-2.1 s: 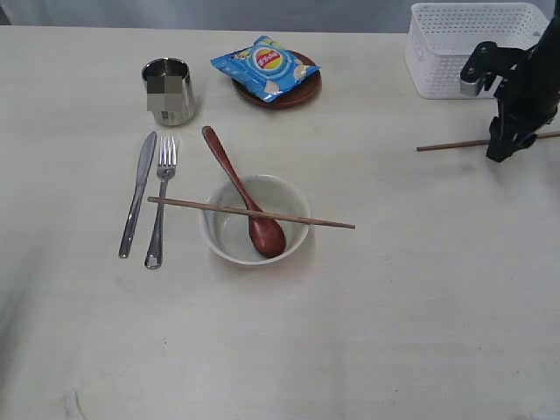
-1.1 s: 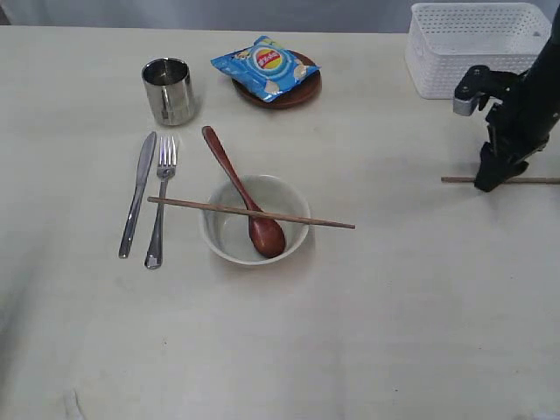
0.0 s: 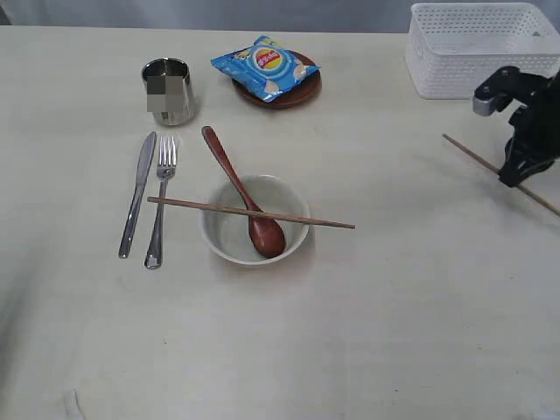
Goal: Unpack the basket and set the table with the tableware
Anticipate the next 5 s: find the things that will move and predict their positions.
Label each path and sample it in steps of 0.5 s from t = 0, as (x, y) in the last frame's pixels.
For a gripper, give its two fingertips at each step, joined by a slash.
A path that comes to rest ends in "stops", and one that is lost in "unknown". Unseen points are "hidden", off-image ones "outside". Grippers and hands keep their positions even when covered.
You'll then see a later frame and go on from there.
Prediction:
brown wooden chopstick: (516, 185) (411, 134) (301, 157) (273, 173) (258, 187) (253, 195) (253, 200) (254, 203) stops
robot's right gripper: (503, 181)/(506, 178) (390, 126)/(391, 121) (283, 162)/(284, 157) (252, 184)/(253, 179) (242, 189)/(243, 184) (246, 192)/(247, 187) (243, 196)/(245, 189) (241, 195)/(246, 178) (275, 178)/(284, 162) (344, 189)/(354, 176) (339, 209)/(349, 197)

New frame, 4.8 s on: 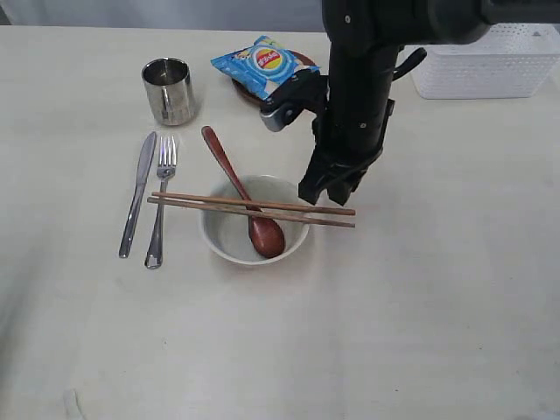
white plastic basket: (481, 51) (481, 51) (481, 51) (481, 51) (481, 51) (476, 53) (468, 55) (461, 58) (405, 73) (393, 83) (395, 89)
robot's right gripper: (336, 201)/(346, 188) (341, 216)/(351, 204) (347, 211)/(357, 198) (373, 126)/(388, 114) (435, 60)/(456, 54) (431, 13)/(460, 4) (409, 18)/(440, 11) (405, 76)/(407, 76) (392, 115)/(393, 114) (393, 155)/(393, 153) (412, 133)/(412, 131)

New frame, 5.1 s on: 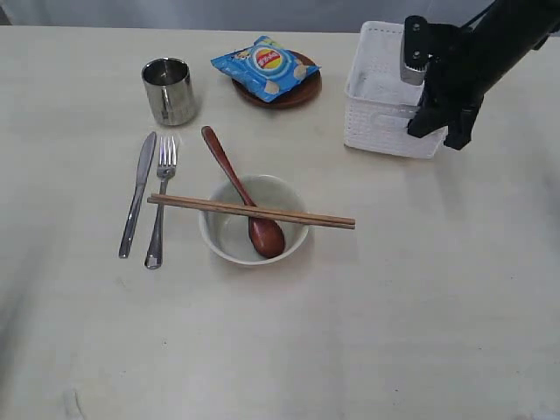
white plastic basket: (401, 89) (391, 94) stops
robot's right gripper: (409, 133)/(409, 131) (404, 140)/(404, 139) (404, 140)/(403, 138) (404, 143)/(404, 133) (413, 85)/(427, 46) (449, 18)/(479, 21) (462, 63)/(489, 65) (435, 87)/(463, 92) (424, 78)/(445, 79) (433, 78)/(439, 78) (450, 49)/(457, 50)

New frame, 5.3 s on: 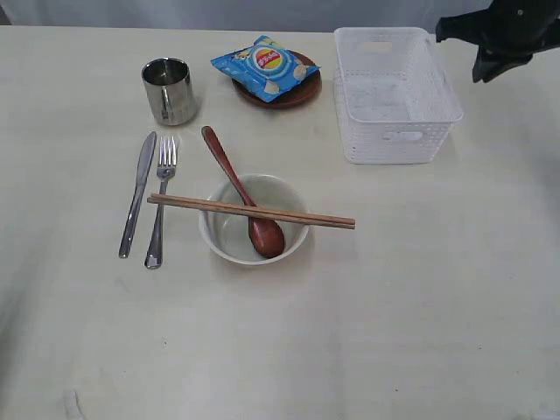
robot's right gripper: (473, 78)/(479, 78) (454, 106)/(460, 107) (462, 103)/(469, 104) outside (457, 71)/(457, 71) (476, 42)/(476, 42) outside outside outside stops

